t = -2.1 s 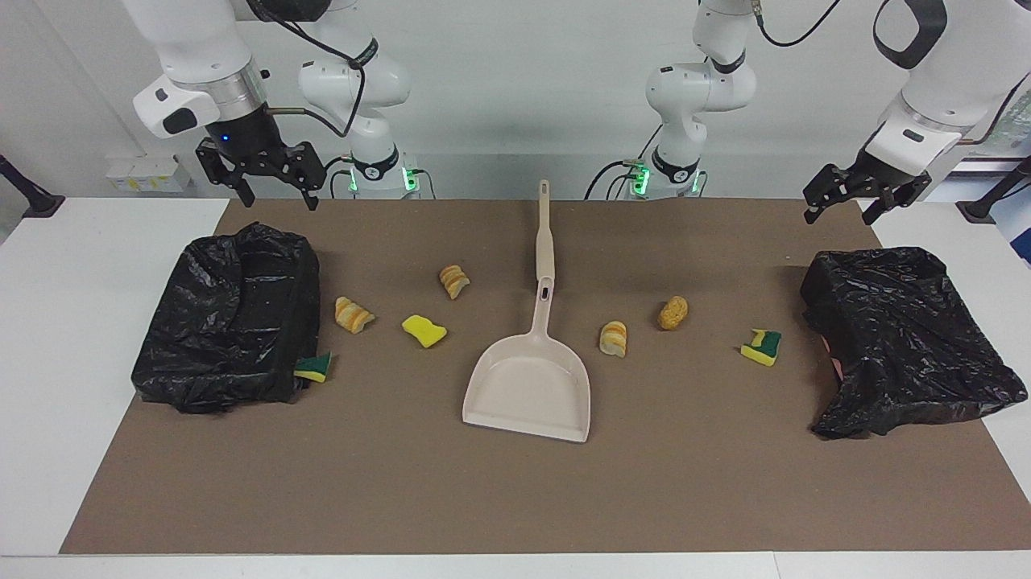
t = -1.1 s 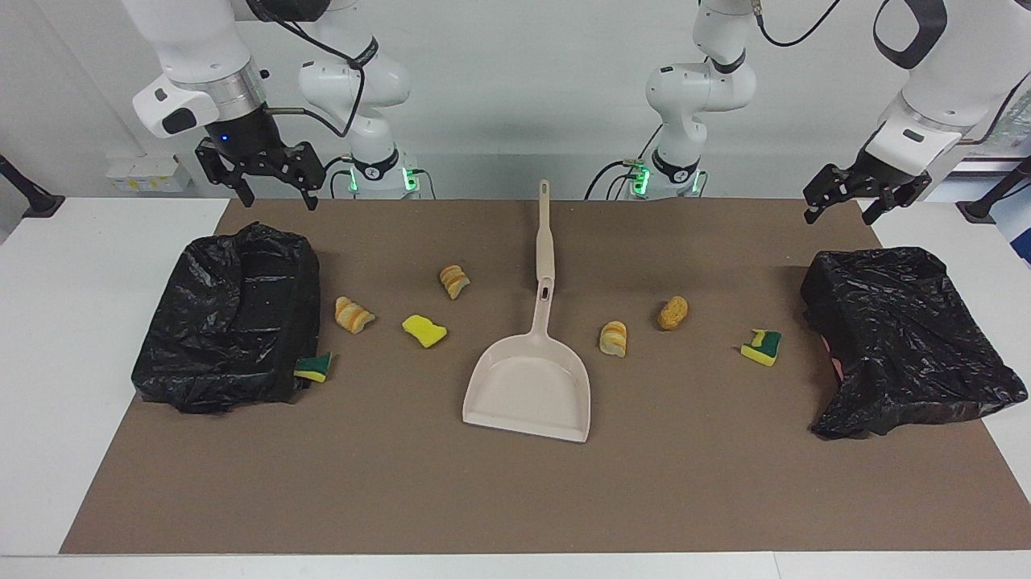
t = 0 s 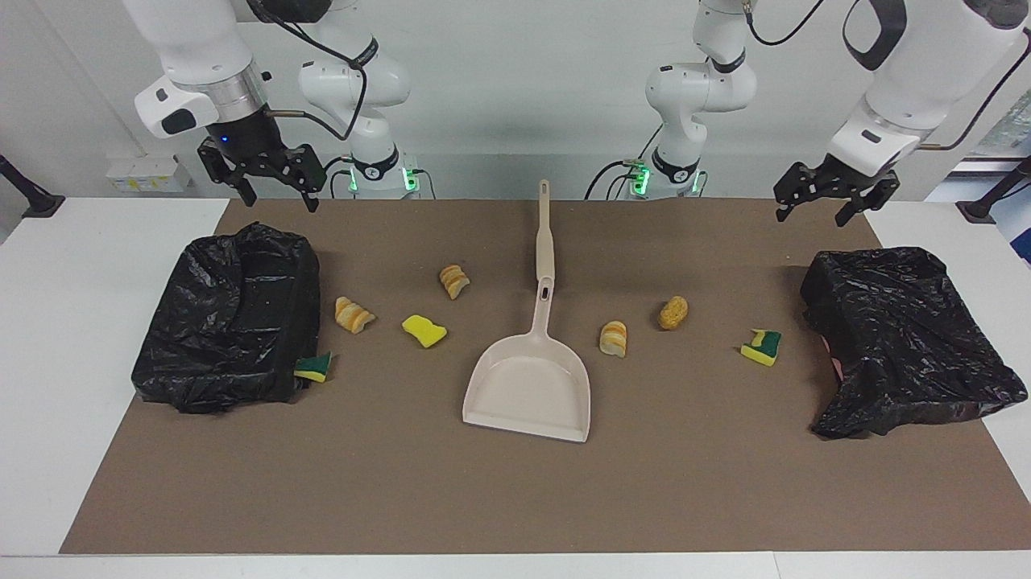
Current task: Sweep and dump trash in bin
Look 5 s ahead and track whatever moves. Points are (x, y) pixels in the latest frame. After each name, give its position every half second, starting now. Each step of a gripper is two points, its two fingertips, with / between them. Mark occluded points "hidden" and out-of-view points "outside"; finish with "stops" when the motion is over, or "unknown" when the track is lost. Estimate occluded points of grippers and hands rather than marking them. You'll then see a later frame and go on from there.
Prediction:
beige dustpan: (528, 380) (528, 380) (528, 380) (528, 380) (528, 380) (528, 380) (532, 380) (546, 380) (562, 370) (565, 358) (545, 332)
beige hand brush: (544, 238) (544, 238) (544, 238) (544, 238) (544, 238) hidden hidden (629, 262) (679, 271) (718, 287) (800, 332)
robot's left gripper: (792, 216)/(848, 219) (690, 194)/(740, 207) (609, 208)/(650, 223) (541, 201)/(577, 212) (529, 201)/(563, 210) (542, 210)/(553, 212) (574, 219)/(585, 220) (611, 215)/(623, 214) (681, 233)/(693, 231) (763, 258)/(776, 258) (790, 287)/(804, 288)
robot's right gripper: (254, 202)/(311, 207) (293, 222)/(348, 229) (389, 267)/(442, 273) (478, 301)/(525, 308) (516, 316)/(557, 321) (528, 309)/(564, 311) (534, 310)/(550, 311) (526, 312)/(541, 310) (500, 314)/(511, 304) (471, 331)/(474, 317) (478, 337)/(477, 323)

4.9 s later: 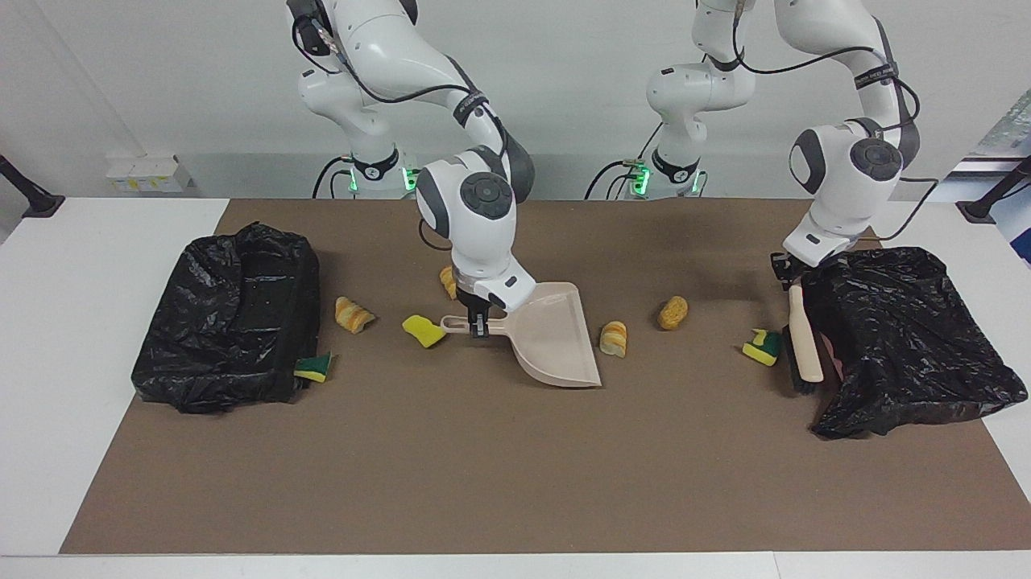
beige dustpan: (544, 333) (549, 330) (547, 325) (549, 319) (549, 318) (559, 321) (559, 324) (540, 329) (437, 312) (302, 280) (219, 267)
beige hand brush: (802, 333) (786, 328) (709, 315) (657, 308) (577, 293) (607, 298) (640, 292) (636, 279) (590, 248) (573, 240) (572, 241)
striped toy croissant: (612, 338) (612, 338) (612, 338) (612, 338) (543, 320) (551, 322) (549, 330) (527, 337) (431, 320) (295, 288) (212, 272)
brown oval bread roll: (673, 312) (673, 312) (657, 309) (619, 302) hidden (559, 296) (556, 299) (538, 302) (443, 284) (313, 255) (234, 241)
green and yellow sponge piece: (762, 346) (767, 339) (691, 326) (639, 318) (557, 314) (582, 326) (598, 332) (580, 338) (476, 319) (331, 286) (245, 274)
robot's left gripper: (791, 287)/(804, 288) (759, 277)/(772, 277) (692, 269)/(704, 268) (612, 259)/(623, 260) (554, 245)/(565, 247) (607, 250)/(618, 251) (628, 242)/(640, 241) (612, 223)/(623, 222) (563, 202)/(574, 201) (558, 209)/(569, 208) (546, 208)/(583, 205)
robot's right gripper: (476, 336)/(475, 323) (483, 335)/(481, 321) (480, 331)/(478, 317) (486, 324)/(485, 310) (486, 324)/(485, 310) (494, 325)/(493, 312) (488, 331)/(487, 317) (442, 326)/(443, 311) (330, 304)/(334, 290) (190, 273)/(197, 260) (113, 247)/(120, 233)

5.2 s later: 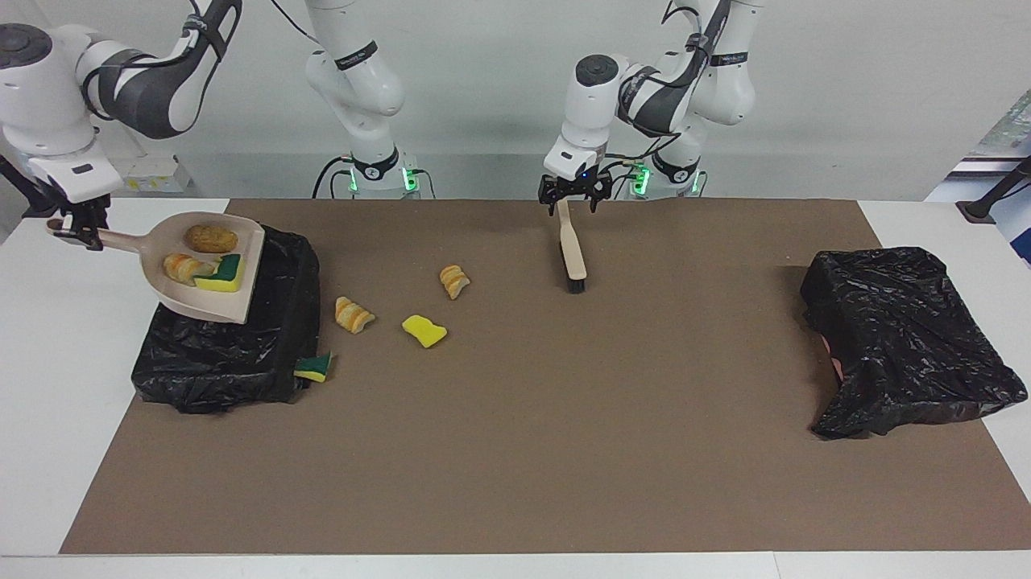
beige dustpan: (193, 265) (193, 271) (182, 259) (175, 250) (233, 281) (319, 332) (414, 378) (511, 423) (571, 411) (595, 397) (596, 392)
striped toy croissant: (187, 269) (202, 277) (240, 289) (248, 294) hidden (248, 294) stops
brown oval bread roll: (209, 238) (238, 255) (263, 264) (267, 267) hidden (267, 267) stops
green and yellow sponge piece: (221, 273) (233, 289) (267, 299) (272, 301) hidden (272, 301) stops
robot's left gripper: (555, 214)/(594, 211) (617, 224)/(661, 224) (712, 240)/(762, 243) (774, 217)/(829, 217) (795, 193)/(853, 191) (788, 200)/(845, 198) (783, 206)/(840, 205) (780, 208)/(837, 207) stops
robot's right gripper: (99, 247)/(105, 234) (103, 244)/(109, 230) (103, 227)/(109, 213) (78, 198)/(86, 184) (142, 220)/(155, 208) (255, 252)/(273, 245) (390, 303)/(409, 299) (497, 333)/(515, 333) (559, 330)/(576, 329) (583, 321)/(598, 320) (583, 319)/(599, 319)

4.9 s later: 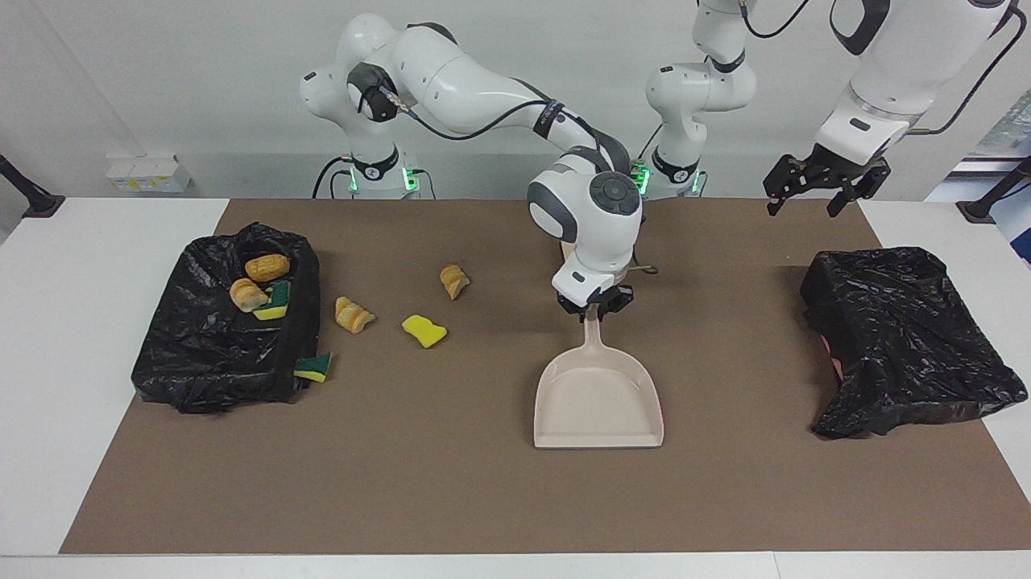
beige dustpan: (596, 392) (596, 392) (596, 392) (596, 392) (596, 392) (596, 393) (595, 395) (602, 400) (628, 392) (619, 370) (584, 318)
beige hand brush: (572, 241) (572, 241) (572, 241) (572, 241) (572, 241) (572, 241) (572, 241) (564, 241) (507, 240) (459, 253) (358, 278)
robot's left gripper: (777, 210)/(834, 210) (762, 227)/(818, 228) (717, 265)/(771, 270) (647, 297)/(697, 301) (581, 308)/(627, 311) (571, 314)/(606, 315) (584, 319)/(599, 320) (623, 325)/(638, 329) (672, 319)/(685, 328) (683, 302)/(692, 315) (657, 279)/(664, 292)
robot's right gripper: (583, 319)/(599, 319) (572, 322)/(605, 321) (557, 282)/(604, 281) (554, 224)/(595, 221) (545, 216)/(582, 213) (545, 199)/(581, 196) (553, 203)/(574, 201) (562, 199)/(572, 198) (505, 198)/(516, 199) (421, 229)/(432, 232) (372, 223)/(384, 227)

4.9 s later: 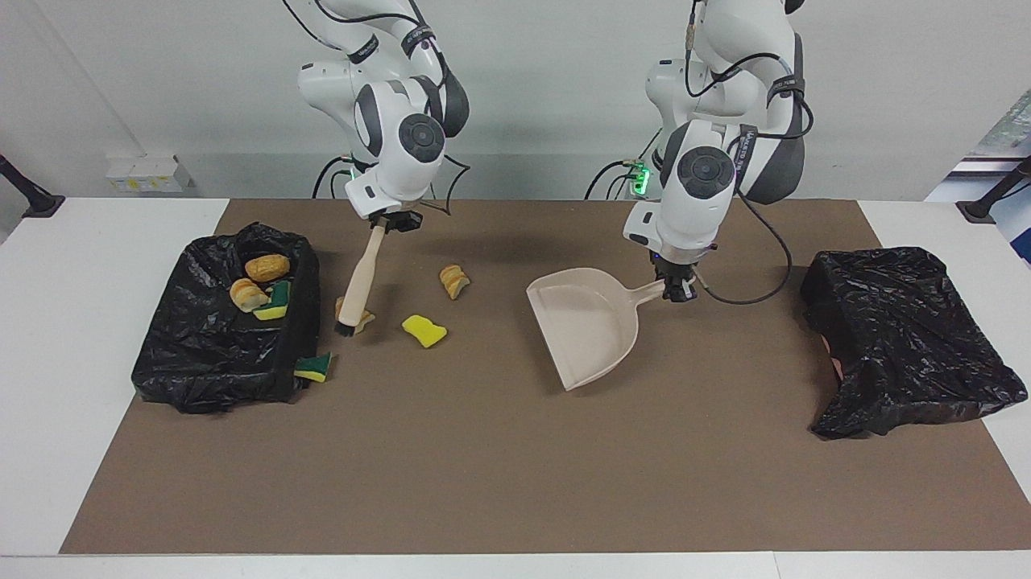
beige dustpan: (588, 322) (575, 310) (558, 302) (553, 299) (553, 299) (554, 299) (556, 301) (557, 303) stops
beige hand brush: (361, 280) (351, 274) (340, 271) (388, 267) (417, 266) (484, 265) (521, 256) (489, 271) (408, 312) (446, 301) (512, 275)
striped toy croissant: (353, 315) (353, 315) (353, 315) (401, 312) (434, 308) (503, 310) (542, 303) stops
striped toy croissant: (454, 281) (454, 281) (454, 281) (454, 281) (454, 281) (485, 281) (494, 291) (495, 293) (495, 293) (495, 293) (528, 281)
yellow sponge piece: (424, 330) (424, 330) (424, 330) (424, 330) (439, 335) (458, 346) (461, 347) (461, 347) (461, 347) (480, 343) (546, 335)
robot's left gripper: (664, 284)/(671, 297) (636, 271)/(641, 284) (619, 262)/(624, 273) (621, 261)/(627, 272) (621, 261)/(627, 273) (622, 262)/(628, 273) (623, 263)/(628, 274) (625, 265)/(630, 277) (628, 273)/(634, 284) stops
robot's right gripper: (380, 228)/(391, 232) (364, 220)/(375, 225) (355, 221)/(366, 225) (387, 216)/(398, 218) (428, 214)/(440, 214) (474, 220)/(485, 219) (513, 202)/(524, 200) (464, 227)/(475, 225) (398, 257)/(410, 256) (428, 251)/(439, 249) (496, 229)/(506, 226)

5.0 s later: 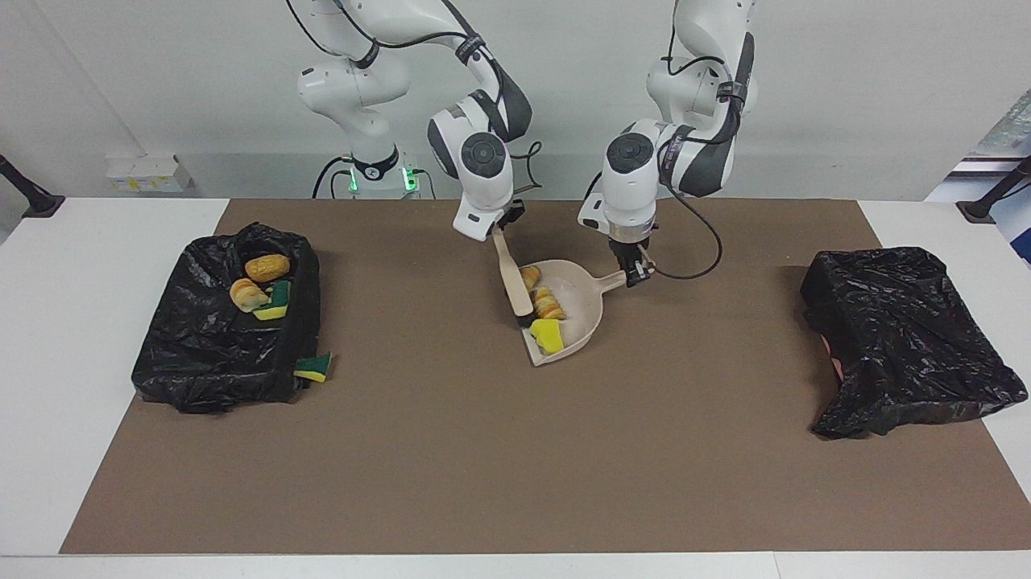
beige hand brush: (512, 275) (476, 289) (385, 321) (324, 341) (347, 342) (401, 335) (406, 334) (401, 340) (461, 326) (516, 301) (525, 282)
striped toy croissant: (548, 304) (555, 311) (552, 315) (543, 318) (543, 318) (547, 318) (553, 317) (561, 314) (562, 314) (569, 310) (574, 313)
striped toy croissant: (528, 281) (537, 287) (534, 292) (524, 296) (524, 295) (528, 294) (533, 293) (542, 291) (543, 291) stops
yellow sponge piece: (546, 335) (542, 346) (539, 350) (530, 354) (532, 354) (539, 354) (544, 353) (552, 351) (554, 351) (566, 340) (574, 341)
green and yellow sponge piece: (312, 368) (312, 368) (312, 368) (312, 368) hidden (378, 350) (414, 350) (455, 347) (492, 330) (536, 313) (546, 309)
robot's right gripper: (496, 229)/(506, 226) (472, 233)/(483, 231) (385, 266)/(398, 266) (332, 285)/(344, 288) (339, 293)/(351, 296) (421, 278)/(433, 281) (412, 260)/(425, 263) (384, 286)/(397, 285) (444, 273)/(455, 270) (504, 249)/(515, 245) (507, 229)/(518, 226)

